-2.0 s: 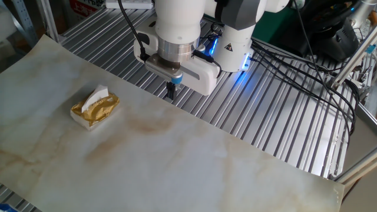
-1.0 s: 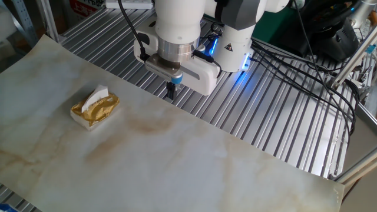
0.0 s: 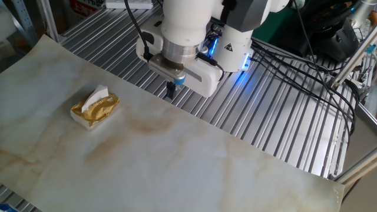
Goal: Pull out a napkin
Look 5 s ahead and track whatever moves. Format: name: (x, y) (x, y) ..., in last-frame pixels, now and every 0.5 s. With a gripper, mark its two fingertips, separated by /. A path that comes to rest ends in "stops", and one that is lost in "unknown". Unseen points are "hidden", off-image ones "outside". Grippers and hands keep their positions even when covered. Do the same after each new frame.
gripper: (171, 97)/(171, 97) (171, 97)/(171, 97) (168, 97)/(168, 97) (161, 97)/(161, 97) (151, 96)/(151, 96) (148, 98)/(148, 98) (136, 101)/(136, 101) (113, 102)/(113, 102) (100, 102)/(100, 102) (92, 104)/(92, 104) (82, 105)/(82, 105)

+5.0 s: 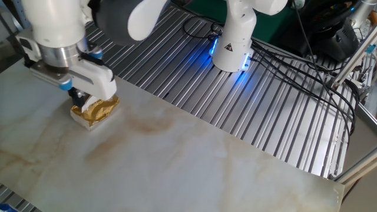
gripper: (79, 105)/(79, 105) (75, 105)/(75, 105) (75, 105)/(75, 105) (75, 105)/(75, 105) (75, 105)/(75, 105) (75, 104)/(75, 104) (75, 105)/(75, 105) (75, 104)/(75, 104) (75, 104)/(75, 104) (74, 101)/(74, 101) (72, 101)/(72, 101)

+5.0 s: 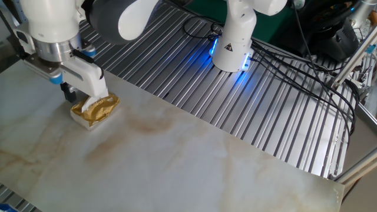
gripper: (72, 101)/(72, 101) (75, 98)/(75, 98) (76, 95)/(76, 95) (79, 91)/(79, 91) (81, 89)/(81, 89) (82, 85)/(82, 85) (85, 83)/(85, 83) (88, 85)/(88, 85) (89, 87)/(89, 87) (91, 91)/(91, 91) (91, 91)/(91, 91)

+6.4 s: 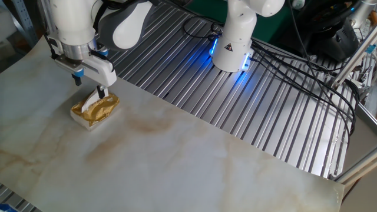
gripper: (84, 88)/(98, 95) (82, 89)/(102, 100) (82, 91)/(103, 101) (82, 92)/(103, 102) (82, 92)/(103, 102) (82, 92)/(103, 102) (82, 92)/(103, 102) (82, 92)/(103, 102) (92, 97)/(92, 97) (92, 96)/(92, 96) (91, 91)/(91, 91)

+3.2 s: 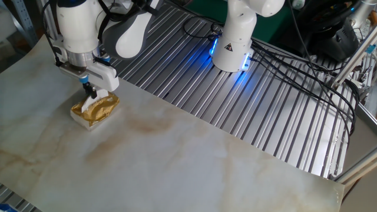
white paper napkin: (95, 100) (95, 100) (95, 99) (95, 98) (94, 97) (94, 96) (93, 94) (92, 92) (91, 90) stops
gripper: (82, 92)/(103, 102) (90, 96)/(95, 98) (92, 97)/(92, 97) (92, 95)/(92, 95) (91, 91)/(91, 91) (90, 88)/(90, 88) (91, 86)/(91, 86) (89, 82)/(89, 82) (88, 79)/(88, 79) (89, 76)/(89, 76) (90, 74)/(90, 74)

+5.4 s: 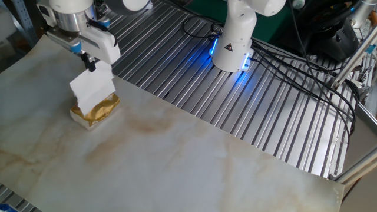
white paper napkin: (93, 88) (95, 87) (107, 92) (114, 96) (122, 102) (125, 104) (127, 105) (131, 112) (137, 139) stops
gripper: (91, 70)/(91, 70) (98, 70)/(98, 70) (108, 75)/(108, 75) (116, 80)/(116, 80) (122, 85)/(122, 85) (126, 87)/(126, 87) (129, 88)/(129, 88) (130, 89)/(130, 89) (130, 89)/(130, 89) (130, 89)/(130, 89) (120, 83)/(142, 97)

